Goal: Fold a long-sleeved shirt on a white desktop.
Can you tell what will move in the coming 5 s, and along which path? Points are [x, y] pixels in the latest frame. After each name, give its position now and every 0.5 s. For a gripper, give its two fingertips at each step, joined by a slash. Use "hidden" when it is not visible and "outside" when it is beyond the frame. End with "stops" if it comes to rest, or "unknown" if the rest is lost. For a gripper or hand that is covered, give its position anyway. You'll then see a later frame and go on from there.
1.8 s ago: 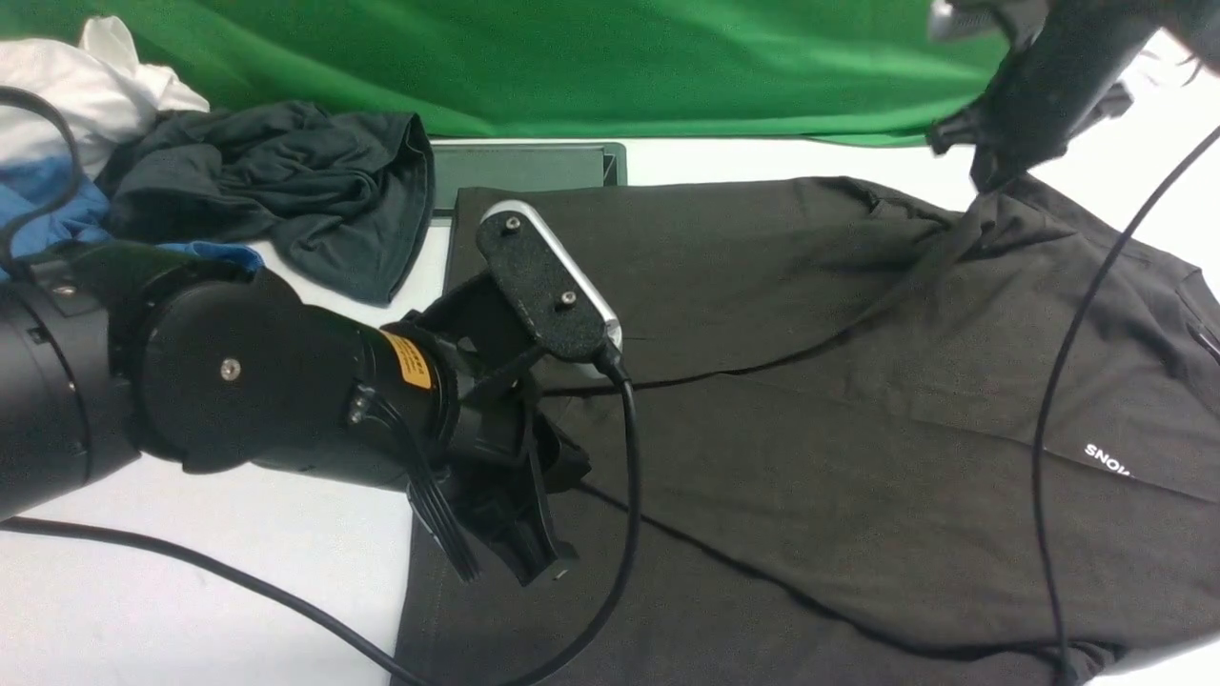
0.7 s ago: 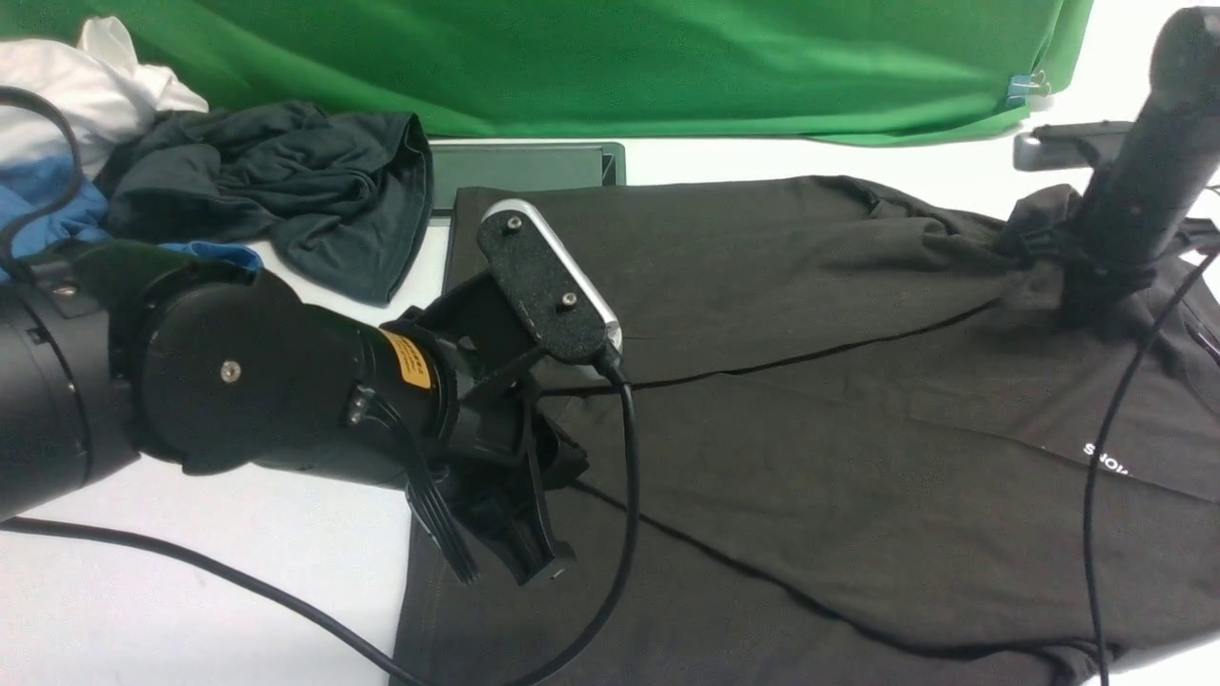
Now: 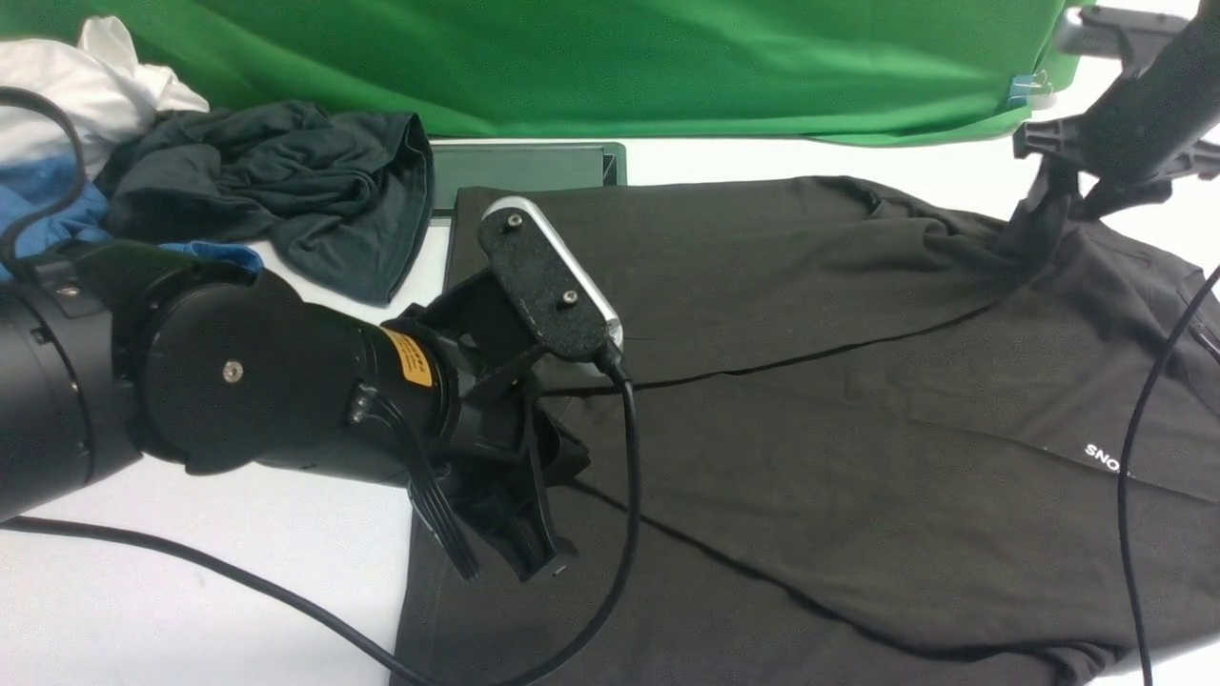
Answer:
dark grey long-sleeved shirt: [823, 448] [823, 448] [823, 448] [823, 448] [821, 451] [816, 455] [811, 460] [807, 465] [810, 478] [822, 500] [835, 522]
robot's left gripper: [569, 462]/[571, 465] [570, 459]/[572, 462] [569, 465]/[570, 468] [553, 533]/[555, 536] outside outside outside outside outside outside outside
robot's right gripper: [1033, 199]/[1083, 208] [1008, 226]/[1046, 235] [1079, 257]/[1086, 258] [1096, 244]/[1133, 247] [1072, 378]/[1078, 377] [1042, 388]/[1050, 386] [1084, 396]/[1098, 392] outside outside outside outside

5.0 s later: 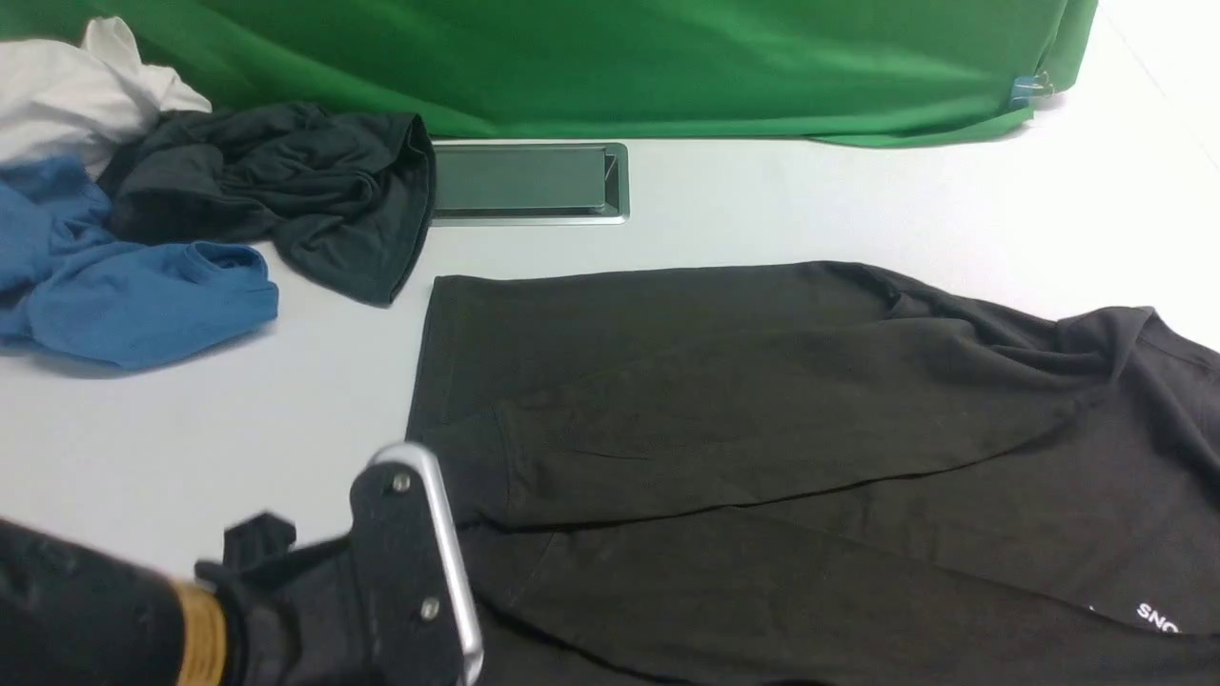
dark grey long-sleeved shirt: [835, 522] [797, 454] [785, 404] [778, 387] [778, 387] [782, 379] [789, 370] [789, 370] [789, 370] [789, 370] [810, 367]
robot's left gripper: outside [423, 483]/[426, 488] [403, 300]/[406, 303] [439, 283]/[445, 289] [436, 193]/[449, 205] [530, 326]/[532, 327] [533, 408]/[535, 410] [522, 466]/[523, 468] [530, 445]/[532, 447] [530, 443]/[532, 445] [513, 379]/[515, 381]
robot's right gripper: outside outside [1179, 292]/[1188, 296] [1131, 229]/[1195, 254] [915, 385]/[919, 384] [868, 327]/[872, 327] [884, 125]/[890, 124] [1144, 180]/[1164, 178] [1165, 300]/outside [1155, 338]/outside [1217, 309]/outside

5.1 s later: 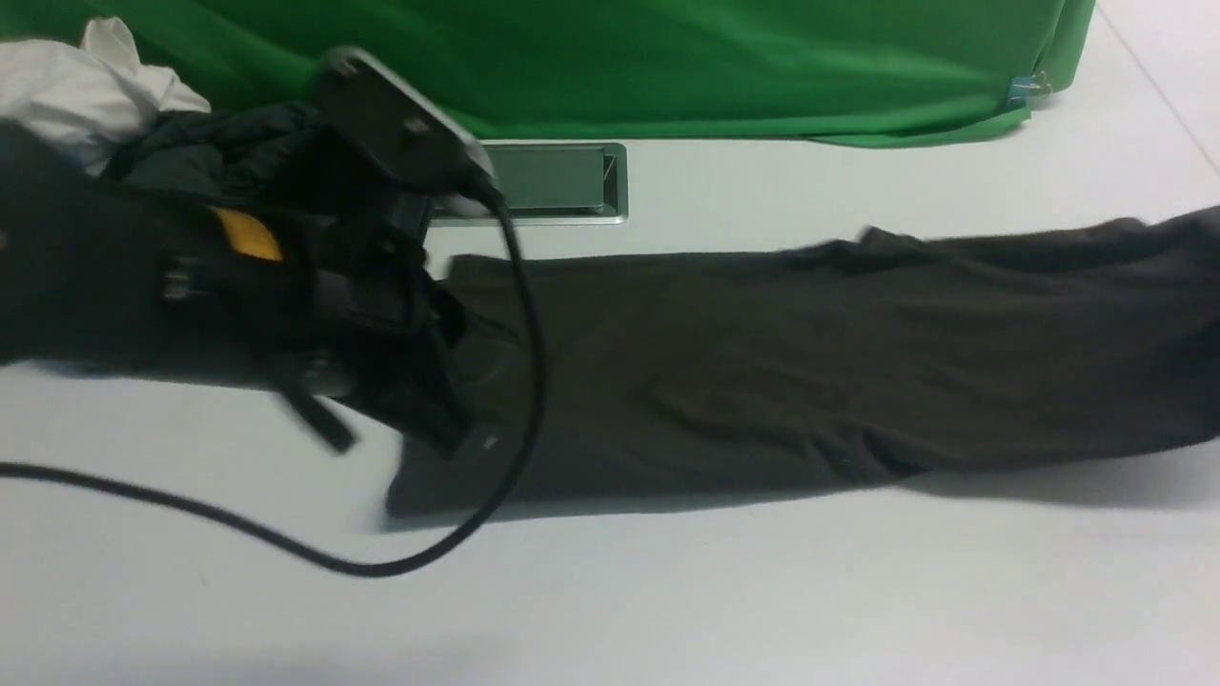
dark grey long-sleeved shirt: [816, 366] [870, 355] [830, 353] [755, 367] [733, 383] [731, 383] [730, 383] stops
robot's left gripper: [502, 357]/[504, 360] [415, 322]/[418, 325] [415, 334]/[418, 336] [414, 334]/[417, 337] [413, 329]/[416, 332] [445, 349]/[447, 352] [500, 373]/[502, 375] [464, 299]/[467, 301] [247, 392]/[251, 394] [140, 441]/[144, 444] [147, 450]/[151, 453]
robot's right gripper: outside outside [904, 74]/[920, 80] [611, 209]/[627, 212] [502, 276]/[563, 295] [691, 311]/[696, 310] [699, 434]/[703, 433] [868, 244]/[872, 243] [868, 266]/[873, 266] [1037, 150]/[1044, 148] outside

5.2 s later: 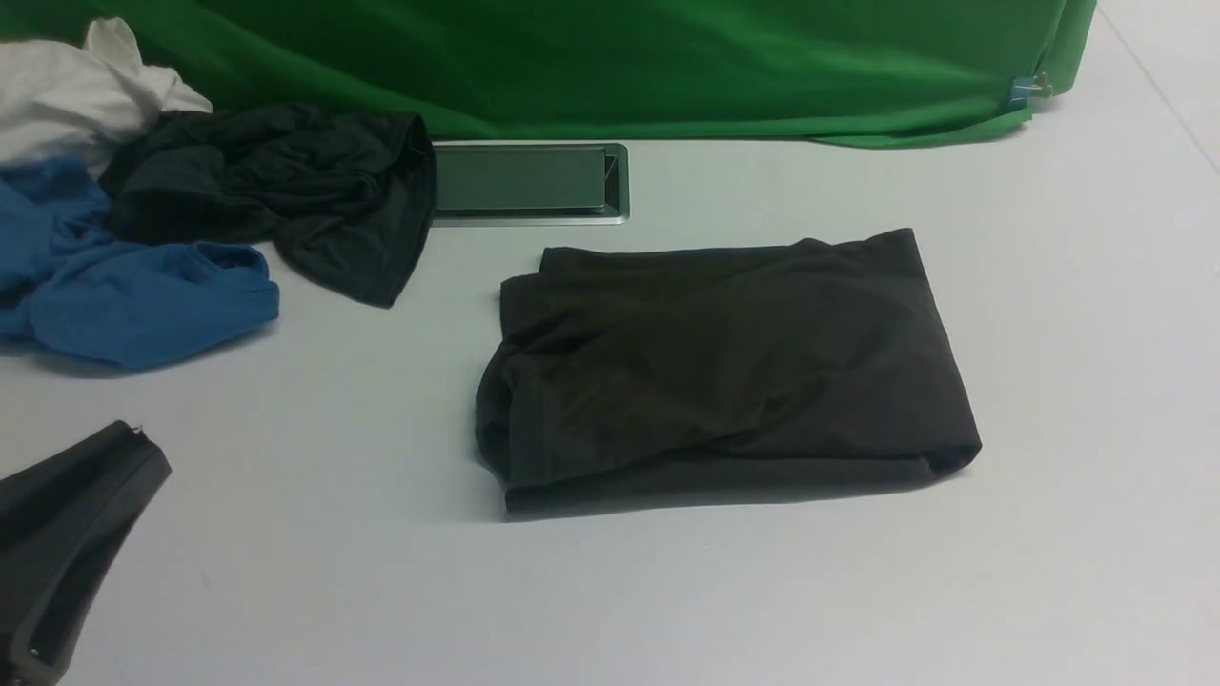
robot's left gripper: [146, 450]/[150, 453] [146, 450]/[150, 453] [145, 450]/[150, 453] [149, 451]/[153, 454] [149, 451]/[153, 454] [149, 451]/[153, 454] [149, 451]/[153, 454] [152, 449]/[157, 452] [128, 431]/[132, 434] outside/[2, 505] [78, 581]/[82, 581]

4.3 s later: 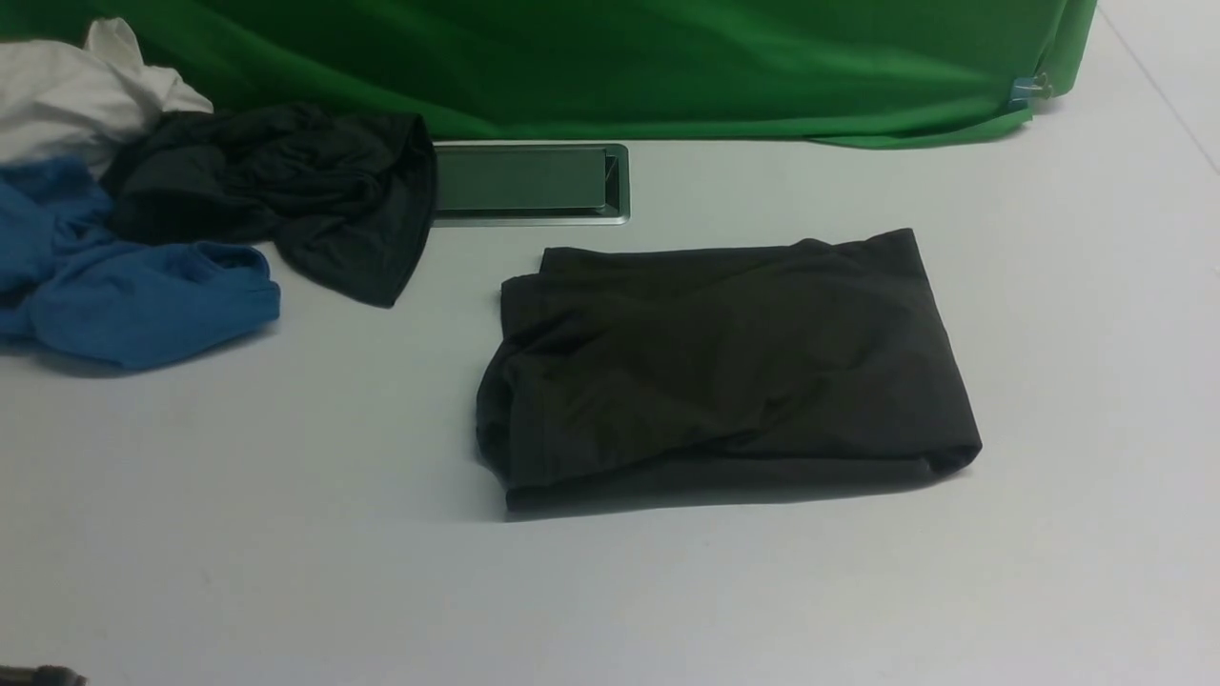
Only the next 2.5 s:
robot's left gripper: outside [78, 584]/[82, 584] stops

